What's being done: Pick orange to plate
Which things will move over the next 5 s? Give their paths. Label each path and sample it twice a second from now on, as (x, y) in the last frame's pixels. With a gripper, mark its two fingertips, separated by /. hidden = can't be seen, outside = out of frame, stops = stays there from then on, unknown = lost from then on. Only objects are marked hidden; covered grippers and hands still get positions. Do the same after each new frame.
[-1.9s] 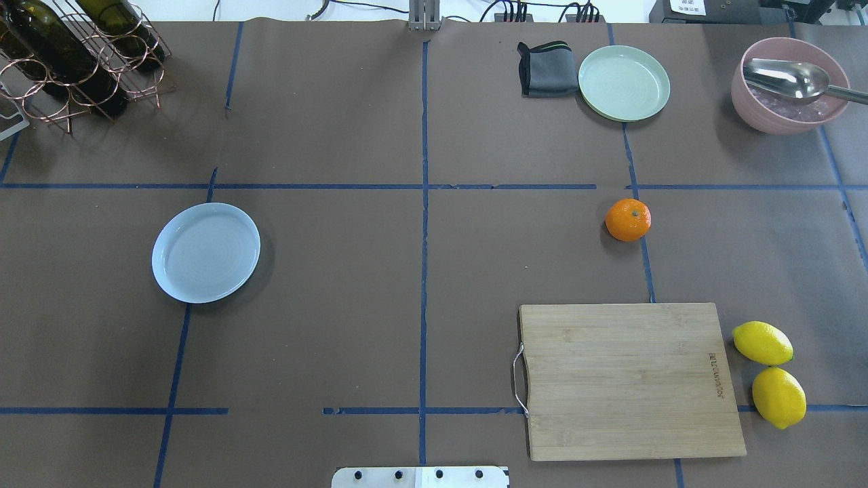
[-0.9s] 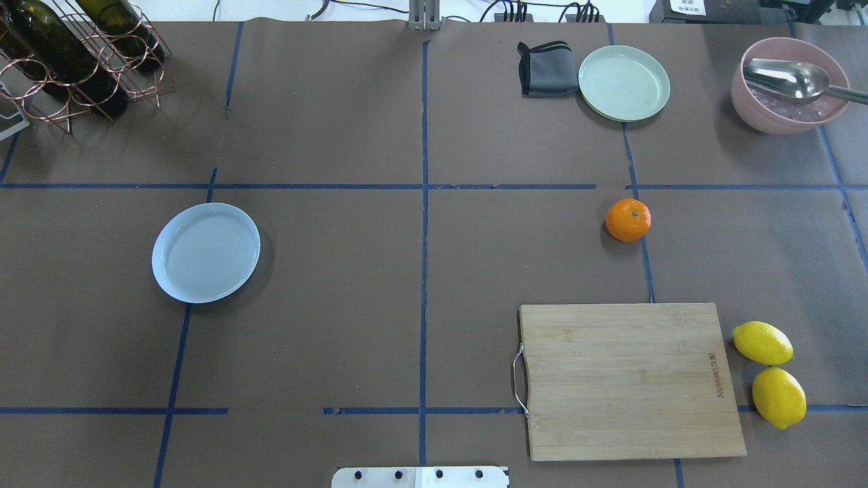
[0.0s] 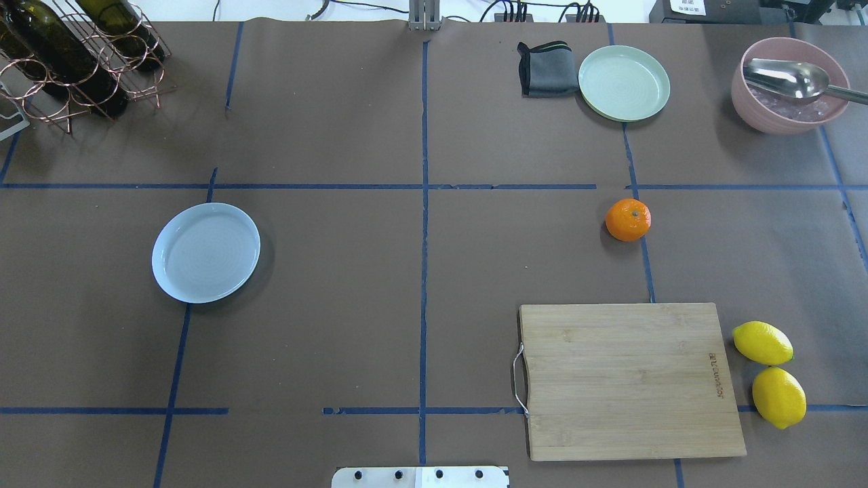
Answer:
light blue plate: (206, 252) (206, 252) (206, 252) (206, 252) (206, 252) (206, 252) (206, 252) (219, 247) (251, 233) (329, 220) (387, 220)
robot's left gripper: outside outside (27, 209)/(72, 211) (103, 222)/(148, 222) (133, 236)/(177, 237) (150, 241)/(173, 241) (152, 243)/(171, 243) (154, 244)/(168, 244) (182, 234)/(183, 234) (276, 204)/(277, 204) (351, 222)/(352, 222)

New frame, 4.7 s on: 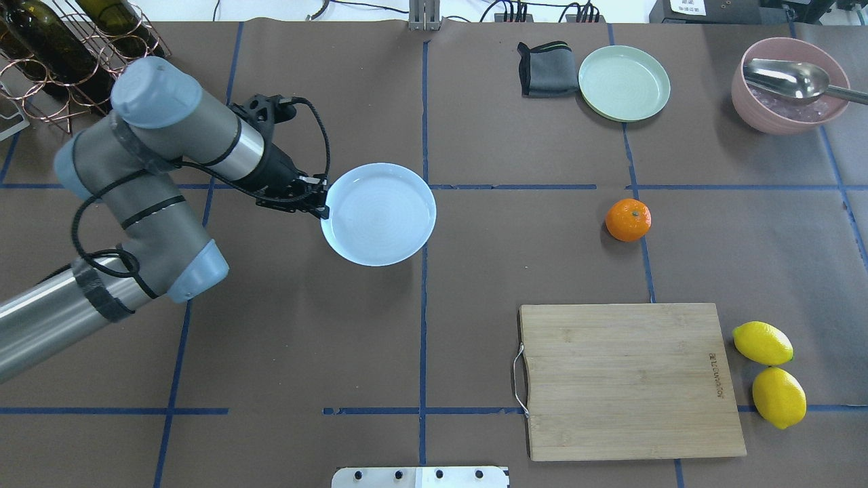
light blue plate: (378, 214) (396, 226) (413, 237) (424, 244) stops
robot's left gripper: (322, 213)/(323, 213) (361, 231)/(362, 231) (366, 241)/(367, 241) (371, 239)/(373, 239) (358, 229)/(389, 226) (343, 220)/(384, 216) (339, 220)/(379, 215) stops
robot's right gripper: outside outside outside outside (849, 192)/outside (737, 185)/(781, 182) (647, 206)/(694, 204) (618, 222)/(667, 218) (613, 227)/(661, 222) (606, 226)/(654, 220) (605, 227)/(652, 221)

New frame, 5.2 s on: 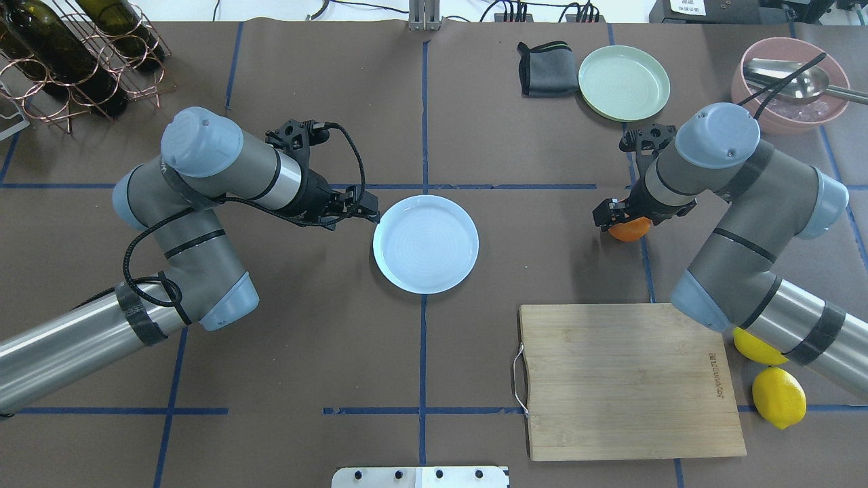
orange: (628, 220) (622, 218) (598, 208) (515, 222) (451, 240) (428, 243) (425, 239) stops
robot's left gripper: (333, 223)/(374, 218) (334, 223)/(375, 218) (328, 202)/(370, 196) (254, 193)/(295, 186) (203, 185)/(244, 176) (200, 188)/(242, 179) (203, 189)/(245, 180) (204, 189)/(246, 179) (205, 188)/(247, 178) (196, 188)/(239, 180) (128, 199)/(171, 204)
robot's right gripper: (604, 227)/(651, 221) (602, 224)/(645, 218) (588, 214)/(625, 210) (494, 222)/(533, 225) (422, 242)/(461, 247) (409, 244)/(448, 248) (407, 239)/(446, 243) (410, 238)/(448, 242) (406, 235)/(455, 239) (441, 212)/(493, 219) (582, 181)/(635, 185)

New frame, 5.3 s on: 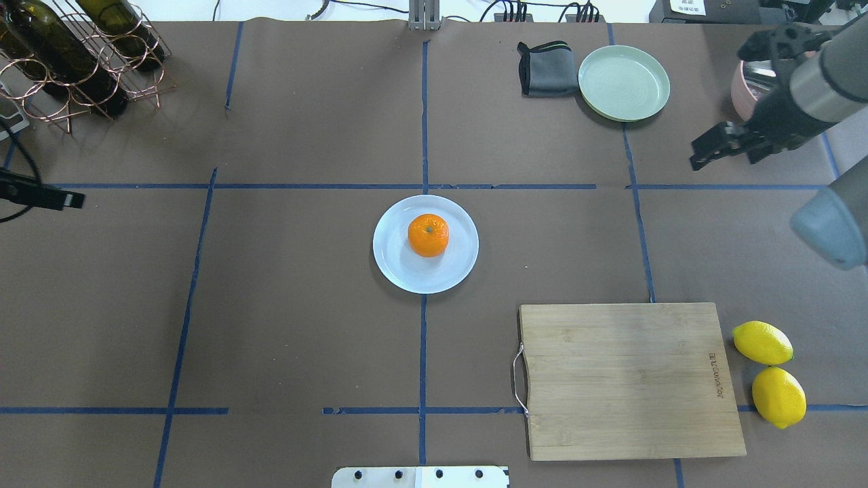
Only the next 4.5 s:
robot's left gripper: (36, 184)/(80, 200) outside outside outside outside outside outside outside outside outside
robot's right gripper: (694, 165)/(747, 159) (857, 141)/outside outside outside outside outside outside outside outside outside

